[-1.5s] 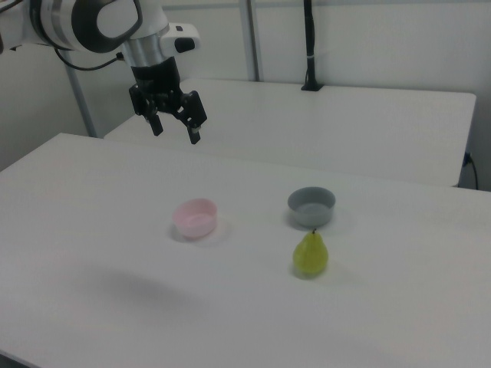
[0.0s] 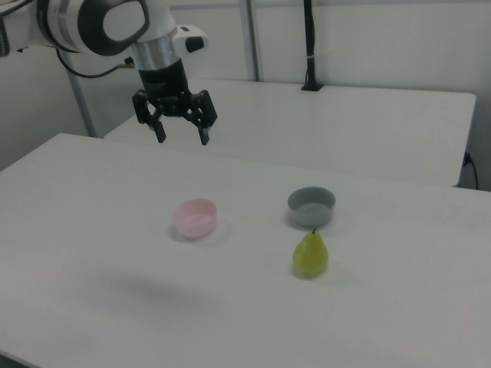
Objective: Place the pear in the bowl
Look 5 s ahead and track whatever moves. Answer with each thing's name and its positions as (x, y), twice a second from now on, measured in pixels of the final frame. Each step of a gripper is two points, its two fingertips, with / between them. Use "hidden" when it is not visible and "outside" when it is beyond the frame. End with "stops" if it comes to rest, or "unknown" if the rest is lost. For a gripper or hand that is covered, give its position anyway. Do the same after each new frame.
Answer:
green pear: (311, 255) (311, 255) (311, 255) (311, 255) (311, 255) (314, 255) (316, 255) (317, 254) (300, 236) (273, 208) (237, 185)
gripper: (205, 143)/(166, 141) (255, 164)/(214, 166) (302, 199)/(261, 201) (317, 225)/(278, 224) (326, 237)/(287, 232) (333, 242)/(295, 238) (329, 247)/(304, 244) (326, 245)/(307, 243) (319, 238)/(300, 236) (288, 204)/(268, 202) (244, 170)/(224, 168)

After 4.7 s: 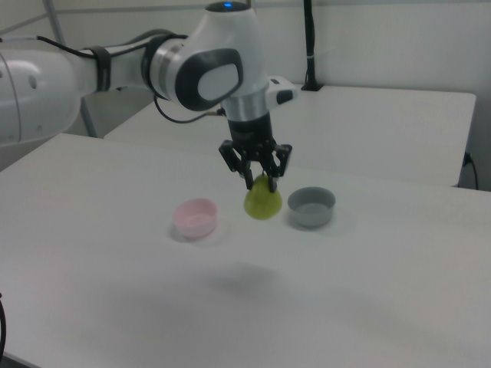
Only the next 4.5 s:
green pear: (263, 198) (222, 178) (181, 158) (186, 176) (192, 193) (197, 211) stops
gripper: (274, 191)/(254, 188) (224, 158)/(204, 156) (189, 151)/(172, 148) (200, 180)/(184, 177) (203, 196)/(187, 193) (204, 204)/(188, 201) (210, 201)/(181, 196) (200, 173)/(168, 168) (181, 143)/(146, 134) (189, 147)/(153, 138)

